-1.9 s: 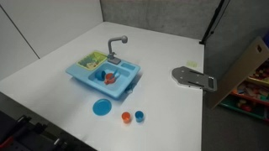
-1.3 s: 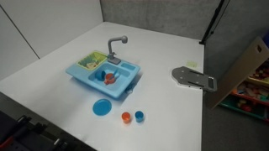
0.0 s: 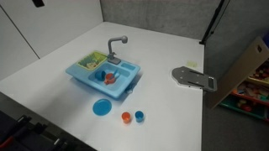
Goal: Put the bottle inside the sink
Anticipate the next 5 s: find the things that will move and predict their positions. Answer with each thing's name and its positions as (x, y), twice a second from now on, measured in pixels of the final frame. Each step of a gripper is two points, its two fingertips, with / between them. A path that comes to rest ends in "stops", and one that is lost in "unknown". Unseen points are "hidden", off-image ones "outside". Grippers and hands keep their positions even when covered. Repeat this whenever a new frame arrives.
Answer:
gripper: (39, 7)/(27, 0) (63, 20)/(52, 13) (74, 32)/(64, 27) (78, 40)/(68, 35) (78, 42)/(68, 37) (84, 49)/(72, 44) (91, 56)/(80, 52) (93, 62)/(82, 58) (93, 62)/(82, 58) (94, 65)/(83, 61) (96, 66)/(84, 63)

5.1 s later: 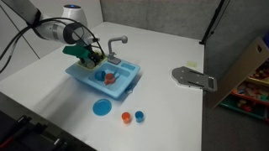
small cream bottle: (92, 64) (92, 64) (92, 63) (92, 59) (92, 55) (97, 58) (107, 65) (113, 77) (113, 82) (113, 84) (113, 85)
gripper: (96, 66)/(85, 63) (96, 68)/(86, 65) (94, 66)/(88, 65) (93, 62)/(88, 60) (93, 56)/(88, 55) (97, 59)/(93, 58) (107, 68)/(103, 65) (114, 81)/(110, 77) (111, 88)/(108, 84) (108, 89)/(105, 85) (109, 91)/(101, 83)

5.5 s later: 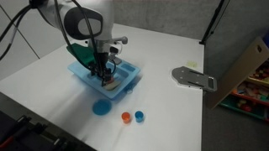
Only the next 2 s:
gripper: (103, 86)/(94, 76) (93, 74)/(81, 65) (83, 57)/(70, 50) (81, 38)/(66, 34) (73, 16)/(57, 12)

